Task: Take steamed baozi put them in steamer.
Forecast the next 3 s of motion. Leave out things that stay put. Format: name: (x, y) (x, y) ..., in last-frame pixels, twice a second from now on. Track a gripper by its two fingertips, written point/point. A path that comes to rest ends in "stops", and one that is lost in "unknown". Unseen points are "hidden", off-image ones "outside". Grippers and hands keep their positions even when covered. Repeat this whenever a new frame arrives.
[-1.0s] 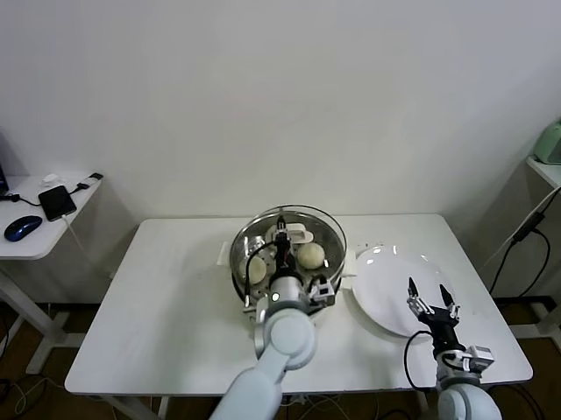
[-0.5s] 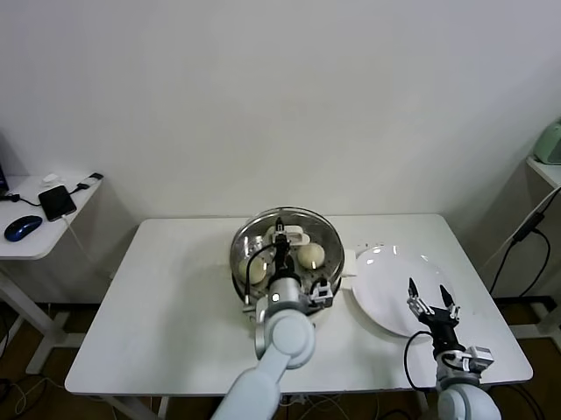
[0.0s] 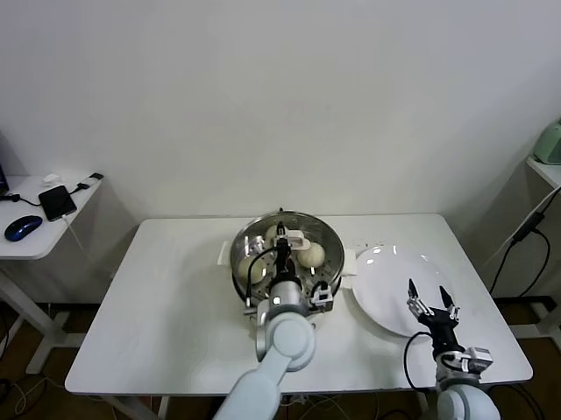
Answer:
robot's left gripper: (277, 222)/(278, 225) (279, 224)/(279, 227) (280, 226)/(281, 232) (281, 221)/(284, 242) (267, 218)/(275, 245) (190, 228)/(213, 251) (159, 280)/(197, 291)
robot's right gripper: (445, 288)/(414, 280) (445, 288)/(414, 280) (444, 289)/(414, 281) (443, 291)/(412, 283) (438, 290)/(407, 282) (429, 293)/(398, 288) (423, 303)/(390, 302)

